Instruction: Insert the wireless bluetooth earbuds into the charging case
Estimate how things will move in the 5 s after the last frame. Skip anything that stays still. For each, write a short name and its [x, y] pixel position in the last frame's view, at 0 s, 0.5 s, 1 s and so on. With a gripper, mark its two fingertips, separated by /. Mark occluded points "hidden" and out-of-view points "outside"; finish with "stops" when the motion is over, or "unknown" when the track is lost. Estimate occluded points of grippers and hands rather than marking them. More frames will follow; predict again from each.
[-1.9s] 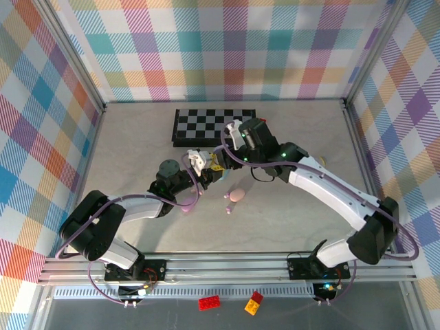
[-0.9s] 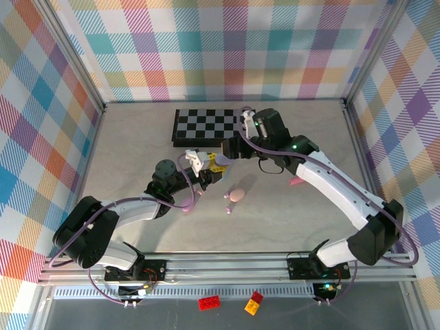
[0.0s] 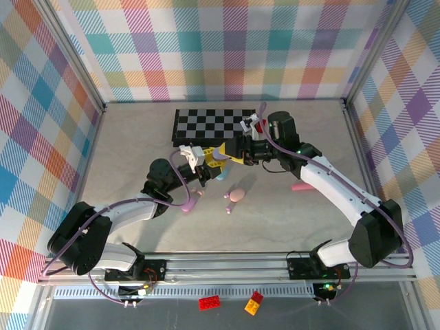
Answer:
lavender earbud case: [221, 153] [234, 155] [247, 157] [261, 159] [262, 158] [264, 158] [265, 157] [265, 157] [265, 157] [265, 157] hidden
purple charging case: [188, 204] [188, 204] [188, 204] [188, 204] [188, 204] [188, 204] [188, 204] [188, 204] [188, 204] hidden [211, 179]
pink toy microphone: [316, 185] [316, 191] [317, 197] [317, 204] [313, 212] [309, 220] [303, 227] [296, 232] stops
robot's left gripper: [221, 153]/[225, 160] [220, 152]/[226, 163] [215, 156]/[226, 178] [213, 164]/[225, 185] [202, 167]/[218, 185] [182, 174]/[202, 186] [177, 190]/[195, 201] [178, 199]/[193, 208] [179, 201]/[191, 208] [182, 202]/[190, 207] [196, 184]/[202, 190]
robot's right gripper: [219, 152]/[226, 156] [223, 153]/[226, 155] [254, 153]/[257, 156] [260, 156]/[263, 159] [261, 152]/[268, 159] [268, 145]/[281, 153] [266, 150]/[280, 157] [266, 151]/[280, 157] [266, 151]/[280, 157] [266, 150]/[280, 157] [259, 156]/[270, 162]

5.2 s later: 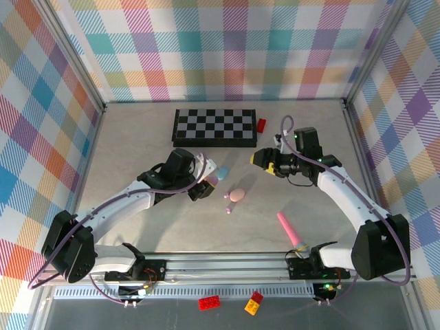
purple charging case: [211, 179] [228, 182] [229, 184] [229, 184] [237, 168] [240, 160] stops
robot's left gripper: [207, 180]/[212, 187] [224, 180]/[227, 189] [226, 179]/[229, 188] [225, 177]/[229, 189] [221, 162]/[232, 182] [226, 155]/[235, 178] [236, 155]/[241, 175] [239, 155]/[242, 170] stops
robot's right gripper: [251, 162]/[261, 167] [233, 178]/[242, 182] [229, 180]/[235, 183] [229, 180]/[232, 181] [243, 166]/[244, 168] [245, 158]/[245, 161] stops

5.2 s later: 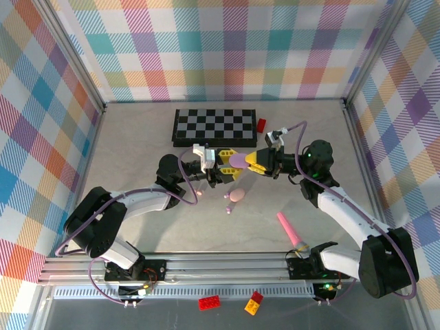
purple charging case: [239, 160] [241, 164] [239, 175] [239, 177] [238, 177] [237, 177] [232, 170] [220, 160] [212, 154] stops
robot's left gripper: [241, 158]/[242, 169] [241, 162]/[242, 171] [238, 174]/[239, 183] [238, 177]/[238, 186] [238, 179]/[238, 187] [238, 179]/[238, 188] [231, 171]/[232, 180] [216, 159]/[218, 166] [212, 157]/[214, 164] stops
robot's right gripper: [246, 159]/[246, 162] [250, 156]/[252, 161] [245, 183]/[255, 166] [243, 184]/[253, 164] [245, 174]/[257, 155] [242, 173]/[252, 157] [251, 172]/[265, 155] [245, 190]/[256, 189] [231, 209]/[243, 210] [222, 205]/[232, 205] [220, 208]/[228, 208]

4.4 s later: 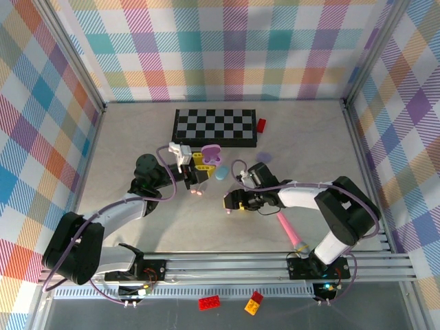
purple charging case: [211, 155] [211, 156] [210, 156] [211, 156] [211, 157] [211, 157] [211, 156] [210, 156] [210, 155] [210, 156] [218, 162]
purple earbud: [229, 210] [228, 211] [227, 213] [225, 215] [225, 216] [224, 217] [223, 218] [222, 219] [222, 218] hidden hidden
robot's left gripper: [211, 158]/[214, 166] [211, 160]/[213, 167] [211, 160]/[213, 167] [211, 160]/[213, 167] [211, 160]/[213, 167] [211, 160]/[213, 167] [211, 160]/[213, 167] [211, 160]/[213, 167] [210, 158]/[213, 165] [209, 158]/[212, 165] [217, 166]/[220, 173]
robot's right gripper: [224, 206]/[235, 207] [220, 207]/[229, 207] [221, 209]/[227, 209] [221, 211]/[226, 211] [221, 215]/[226, 214] [221, 217]/[226, 216] [221, 217]/[225, 217] [219, 218]/[223, 217] [221, 215]/[224, 215] [234, 201]/[237, 201] [240, 178]/[243, 177]

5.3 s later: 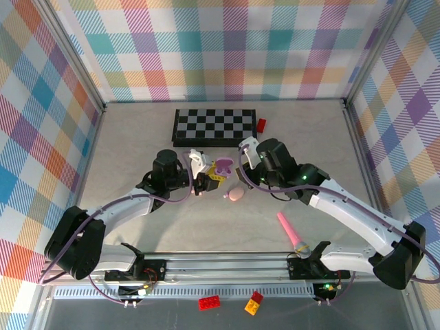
purple charging case: [223, 167] [226, 168] [227, 169] [227, 169] [227, 167] [228, 165] [216, 160] [213, 158] stops
robot's left gripper: [222, 170]/[225, 178] [226, 172]/[228, 179] [226, 173]/[228, 180] [227, 173]/[229, 180] [227, 172]/[229, 179] [225, 167]/[228, 175] [214, 163]/[217, 170] stops
robot's right gripper: [238, 169]/[241, 167] [233, 171]/[236, 168] [231, 170]/[234, 167] [230, 171]/[235, 167] [230, 169]/[236, 165] [241, 168]/[249, 163] [250, 167]/[260, 167] [244, 184]/[250, 185] [241, 184]/[245, 185] [253, 183]/[257, 184] [257, 189]/[264, 191]

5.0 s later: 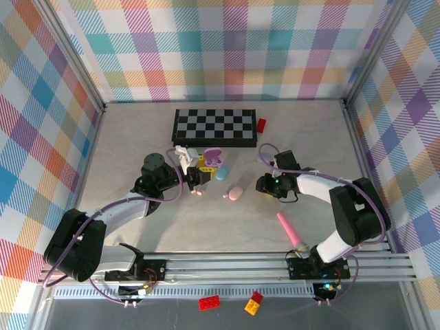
purple charging case: [213, 157] [213, 157] [212, 158] [212, 158] [211, 158] [210, 157] [199, 153] [188, 148] [188, 147] [188, 148] [211, 158]
robot's left gripper: [212, 161]/[215, 168] [212, 161]/[215, 168] [212, 161]/[215, 167] [211, 161]/[214, 168] [211, 161]/[214, 168] [209, 161]/[213, 168] [191, 154]/[196, 159] [188, 152]/[193, 157] [188, 152]/[193, 157] [188, 152]/[193, 158] [210, 160]/[214, 167]
robot's right gripper: [257, 189]/[264, 191] [251, 191]/[258, 194] [257, 183]/[266, 186] [253, 182]/[261, 184] [254, 190]/[262, 192] [256, 192]/[267, 193] [252, 194]/[261, 189] [255, 194]/[262, 190] [257, 195]/[260, 192] [257, 189]/[261, 187] [244, 172]/[248, 170]

